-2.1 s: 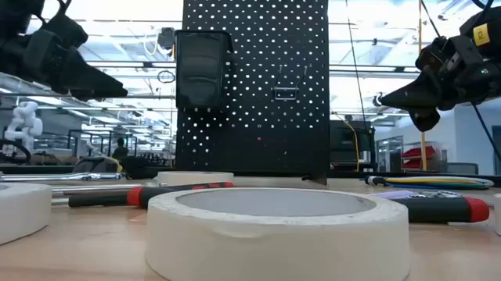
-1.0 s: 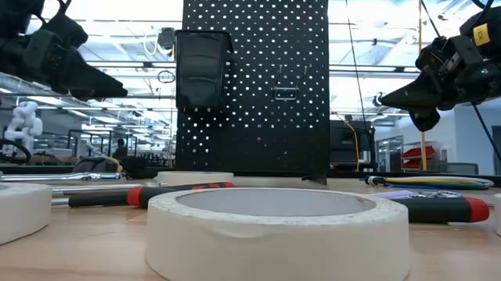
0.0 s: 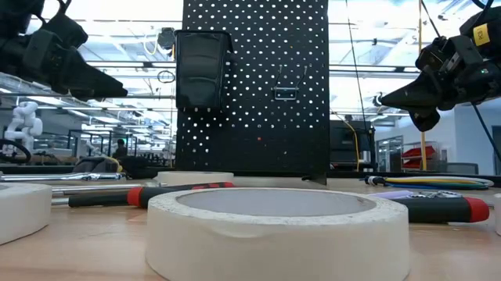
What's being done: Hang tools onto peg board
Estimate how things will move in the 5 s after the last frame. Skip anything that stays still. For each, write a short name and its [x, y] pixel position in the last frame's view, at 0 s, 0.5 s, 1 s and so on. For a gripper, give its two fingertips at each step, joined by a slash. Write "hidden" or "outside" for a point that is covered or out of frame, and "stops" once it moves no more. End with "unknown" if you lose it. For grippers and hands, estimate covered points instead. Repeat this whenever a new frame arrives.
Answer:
robot's left gripper: [127, 89]/[122, 82] [127, 89]/[122, 82] [127, 89]/[122, 82] [127, 89]/[122, 82] [127, 89]/[122, 82] [133, 68]/[128, 58] [131, 12]/outside [142, 18]/outside [140, 52]/[131, 37] [124, 60]/[108, 43] [129, 45]/[109, 24]
robot's right gripper: [381, 102]/[381, 102] [381, 102]/[381, 102] [381, 102]/[381, 102] [381, 102]/[381, 102] [381, 102]/[381, 102] [378, 82]/[378, 82] [379, 43]/[379, 43] [373, 22]/[371, 28] outside outside outside

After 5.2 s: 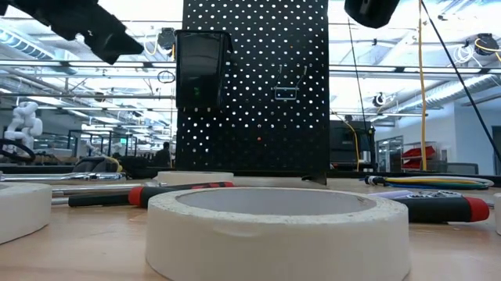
robot's left gripper: [144, 43]/[127, 22] [146, 27]/outside [103, 86]/[75, 70] [83, 142]/[69, 135] [83, 142]/[72, 134] [102, 133]/[99, 127] [94, 138]/[81, 137] [91, 141]/[75, 136] [100, 128]/[89, 116] [80, 142]/[68, 128] [76, 154]/[65, 145]
robot's right gripper: outside outside [319, 18]/[315, 42] [284, 69]/[283, 80] [289, 76]/[280, 80] [322, 111]/[305, 113] [294, 93]/[283, 99] [315, 105]/[313, 110] [368, 120]/[361, 122] [353, 133]/[348, 136] [331, 123]/[330, 127]

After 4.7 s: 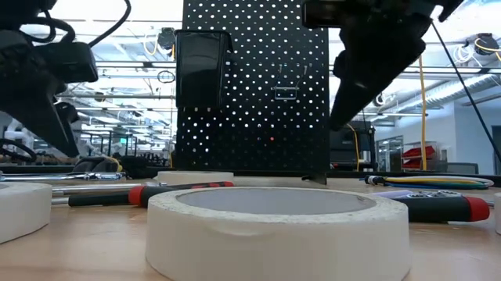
robot's left gripper: [74, 149]/[62, 138] [81, 152]/[69, 145] [74, 154]/[60, 146] [76, 153]/[64, 145] [67, 164]/[52, 159] [62, 188]/[46, 189] [65, 181]/[50, 182] [53, 149]/[35, 141] [38, 144]/[18, 134] [38, 144]/[18, 134] [42, 143]/[23, 133]
robot's right gripper: [335, 124]/[332, 128] [331, 124]/[329, 127] [305, 115]/[305, 116] [307, 117]/[304, 115] [293, 111]/[293, 111] [287, 109]/[288, 110] [263, 94]/[266, 99] [187, 61]/[191, 73] [100, 70]/[108, 78] [75, 129]/[89, 129] [100, 156]/[115, 156]

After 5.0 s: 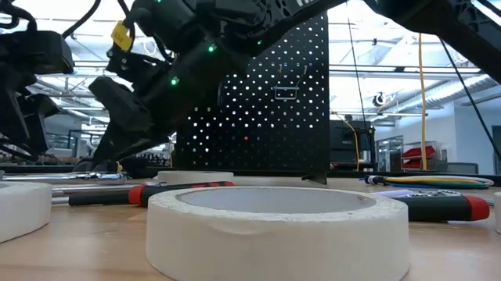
black-handled chrome ratchet wrench: [52, 177] [52, 177] [69, 155] [85, 133] [99, 105] [123, 46] [170, 12] [189, 7] [199, 4] [197, 10] [195, 29]
robot's left gripper: [42, 143]/[23, 133] [45, 141]/[26, 130] [49, 141]/[31, 131] [61, 129]/[44, 116] [79, 94]/[67, 72] [86, 68]/[73, 41] [95, 63]/[84, 37] [97, 60]/[86, 33] [100, 61]/[91, 35] stops
robot's right gripper: [100, 156]/[115, 156] [110, 169]/[114, 169] [134, 162]/[136, 162] [158, 114]/[159, 113] [164, 61]/[166, 60] [170, 4]/[171, 3] outside outside outside outside outside

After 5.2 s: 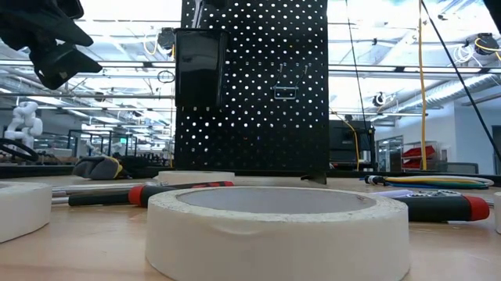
black-handled chrome ratchet wrench: [195, 37] [199, 49] [206, 55] [208, 57] [208, 57] [209, 59] [210, 62] stops
robot's left gripper: [101, 61]/[92, 36] [101, 61]/[92, 36] [101, 61]/[92, 36] [101, 61]/[92, 36] [100, 61]/[91, 35] [103, 61]/[94, 37] [103, 61]/[94, 36] [113, 54]/[106, 31] [138, 27]/[131, 0] [140, 50]/[127, 28] [153, 67]/[139, 51]
robot's right gripper: outside outside outside outside [220, 5]/outside [219, 12]/[220, 1] outside outside outside/[349, 19] [360, 54]/[366, 84] [361, 85]/[363, 109]

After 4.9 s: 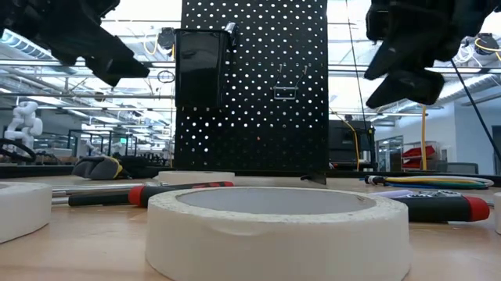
robot's left gripper: [149, 65]/[134, 49] [146, 93]/[126, 80] [132, 115]/[104, 105] [106, 114]/[63, 102] [94, 112]/[46, 98] [101, 112]/[56, 99] [73, 137]/[26, 119] outside [11, 123]/outside [11, 137]/[6, 124] outside
robot's right gripper: [365, 81]/[367, 106] [390, 93]/[376, 115] [378, 74]/[347, 93] [361, 101]/[323, 114] [412, 117]/[367, 134] [450, 167]/[419, 171] [413, 159]/[393, 161] [383, 152]/[365, 153] [345, 153]/[331, 149] [396, 152]/[374, 146] [392, 150]/[362, 142]

